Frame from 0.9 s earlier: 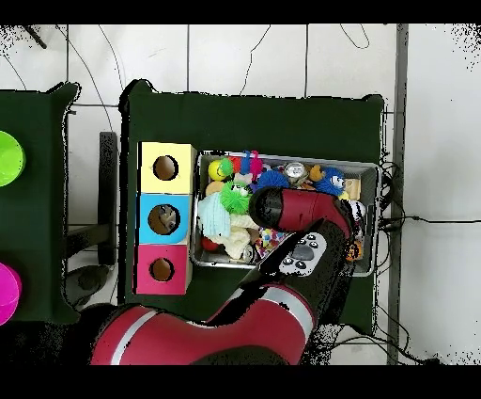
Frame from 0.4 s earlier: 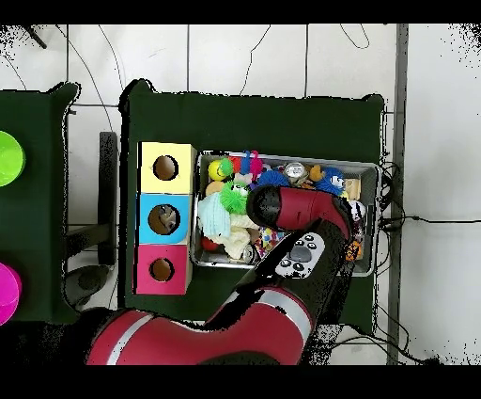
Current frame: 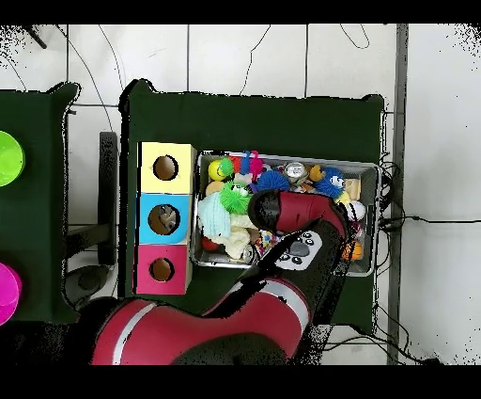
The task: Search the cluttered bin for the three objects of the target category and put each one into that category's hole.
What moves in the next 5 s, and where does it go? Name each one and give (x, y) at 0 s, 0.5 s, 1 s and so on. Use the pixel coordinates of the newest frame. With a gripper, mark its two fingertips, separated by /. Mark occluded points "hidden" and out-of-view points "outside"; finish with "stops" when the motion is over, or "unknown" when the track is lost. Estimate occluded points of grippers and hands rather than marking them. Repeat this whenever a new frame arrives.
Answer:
crushed clear plastic bottle: hidden hidden hidden hidden (344, 198) (359, 163) (359, 146) stops
gripper: (310, 211)/(322, 218) (315, 214)/(326, 221) (326, 216)/(337, 222) (332, 217)/(344, 224) (342, 207)/(355, 213) (344, 161)/(358, 164) (336, 151)/(350, 153) (351, 166)/(364, 170) (350, 163)/(364, 167) (358, 148)/(374, 157) (362, 132)/(377, 141)

